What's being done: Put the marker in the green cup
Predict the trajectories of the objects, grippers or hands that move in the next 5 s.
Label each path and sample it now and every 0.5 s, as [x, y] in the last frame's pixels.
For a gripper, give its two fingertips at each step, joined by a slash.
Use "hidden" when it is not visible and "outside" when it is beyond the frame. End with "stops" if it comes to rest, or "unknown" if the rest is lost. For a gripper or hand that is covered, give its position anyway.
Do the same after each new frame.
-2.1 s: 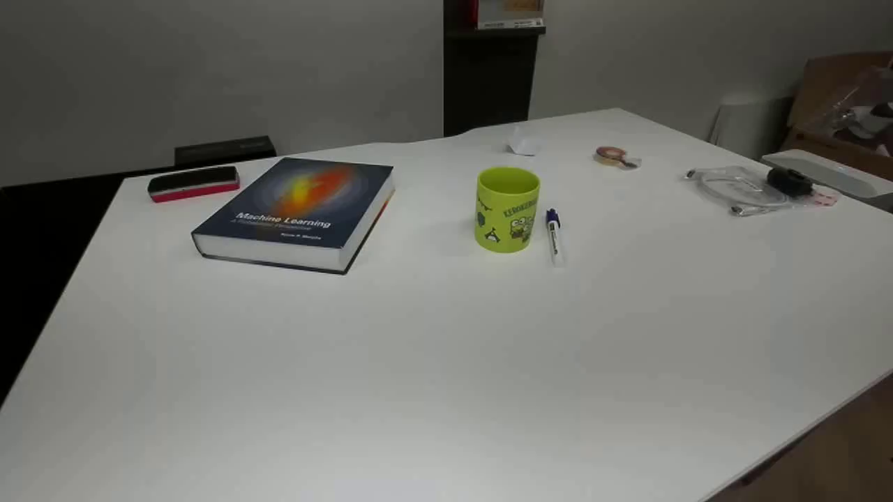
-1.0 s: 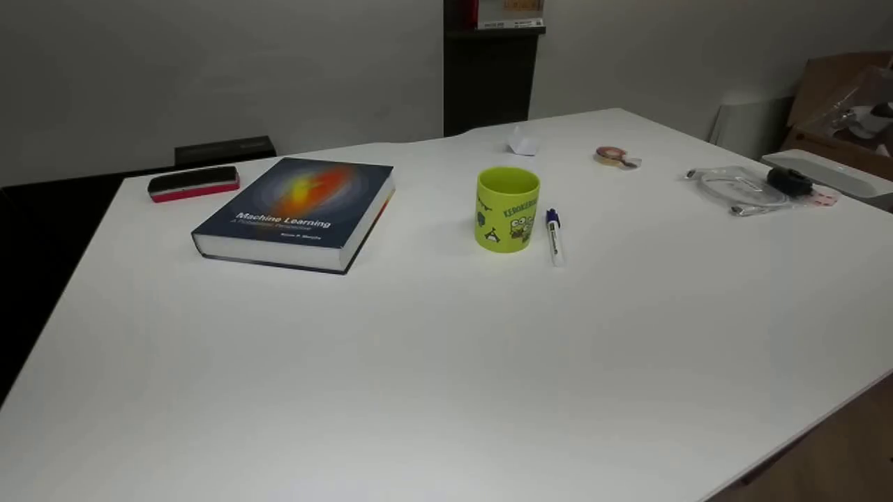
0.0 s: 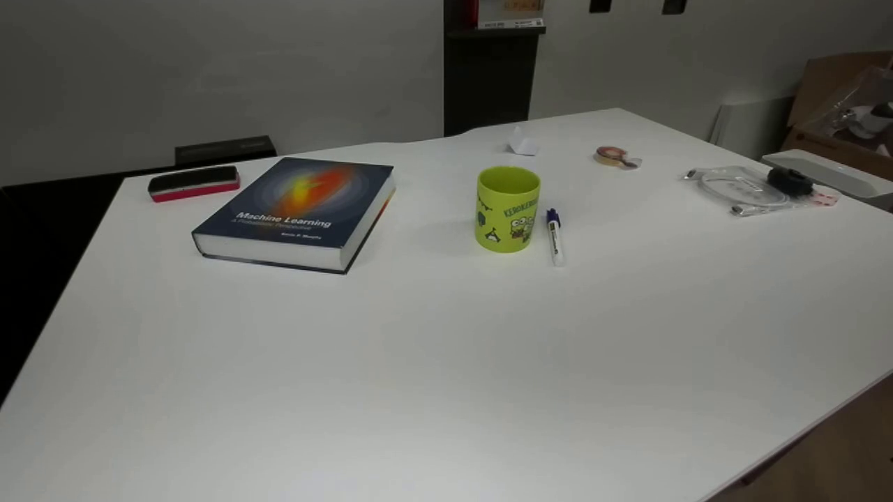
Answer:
black robot gripper: [599, 10]/[673, 11] [586, 41]/[662, 47] [573, 71]/[652, 82] [568, 99]/[648, 113] [578, 119]/[657, 134] [557, 158]/[628, 173] [565, 178]/[636, 192] [576, 196]/[646, 210] [586, 215]/[656, 227] [571, 218]/[640, 229] [558, 226]/[624, 235]

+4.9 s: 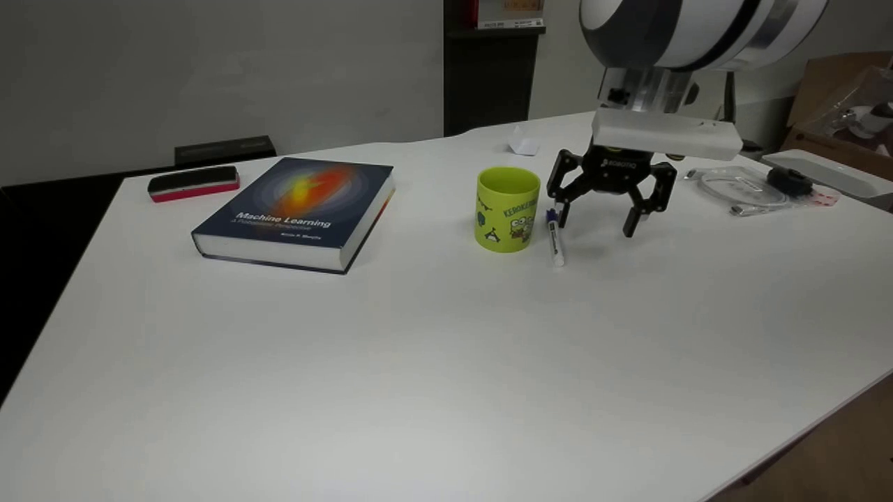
white marker with blue cap: [555, 237] [555, 237] [556, 238] [557, 238] [568, 200] [581, 159] [593, 119] [562, 92] [528, 105] [519, 107] [535, 120]
black robot gripper: [561, 226]/[628, 234] [550, 227]/[615, 236] [549, 233]/[600, 240] [548, 239]/[584, 244] [560, 202]/[590, 204] [572, 162]/[597, 161] [585, 121]/[604, 119] [549, 98]/[569, 95] [514, 113]/[534, 111] [505, 116]/[524, 119] [521, 128]/[541, 131]

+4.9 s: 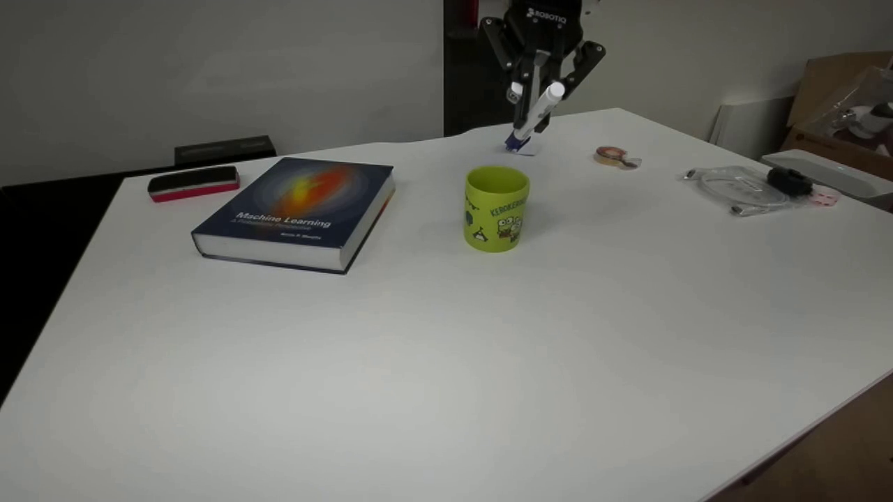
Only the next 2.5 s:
white marker with blue cap: [534, 117] [538, 138] [532, 160] [512, 162] [497, 159] [498, 181]
black robot gripper: [520, 125]/[540, 128] [524, 145]/[544, 148] [518, 165]/[536, 169] [500, 164]/[517, 169] [487, 162]/[505, 169] [466, 145]/[518, 167]

